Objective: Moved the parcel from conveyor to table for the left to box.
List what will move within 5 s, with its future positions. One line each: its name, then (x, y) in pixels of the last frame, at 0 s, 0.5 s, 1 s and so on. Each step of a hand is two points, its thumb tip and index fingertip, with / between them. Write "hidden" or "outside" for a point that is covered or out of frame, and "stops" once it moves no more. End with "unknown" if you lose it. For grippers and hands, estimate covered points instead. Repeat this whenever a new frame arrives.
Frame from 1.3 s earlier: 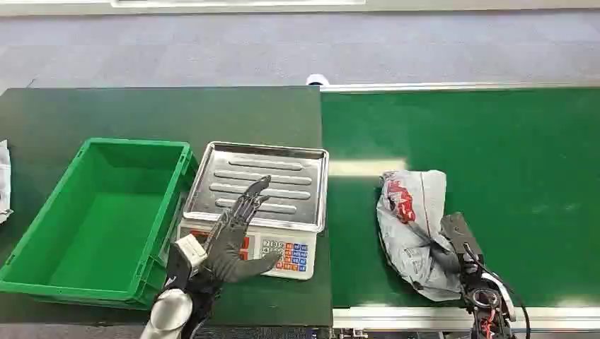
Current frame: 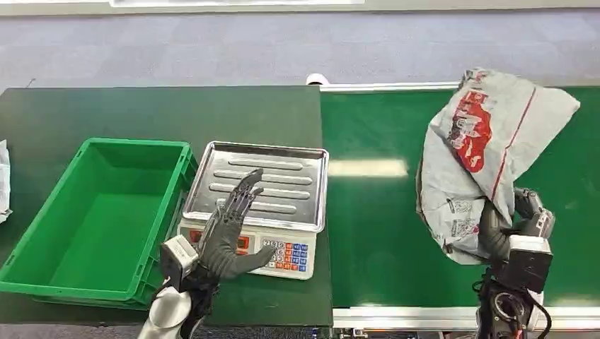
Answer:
gray parcel with red print: (483, 160) (409, 155) (308, 172) (299, 186) (291, 197) (291, 199) (291, 199) (293, 201) (296, 204) (254, 194) (182, 176)
white parcel with black markings: hidden hidden hidden hidden hidden (597, 174) (595, 180) (593, 184) (591, 188) (588, 192) (586, 196)
left robot hand: (274, 247)/(262, 170) (281, 247)/(271, 168) (285, 244)/(277, 164) (293, 241)/(289, 162) (298, 244)/(295, 165) (285, 241)/(275, 167) (285, 241)/(271, 175) (282, 240)/(268, 193) (279, 239)/(266, 213) (230, 222)/(216, 207) (150, 195)/(134, 184)
right robot hand: (487, 201)/(507, 192) (426, 192)/(435, 174) (337, 190)/(335, 168) (318, 191)/(319, 169) (320, 191)/(303, 157) (369, 216)/(371, 162) (376, 238)/(403, 178) (376, 241)/(409, 180) (375, 238)/(407, 178) stops

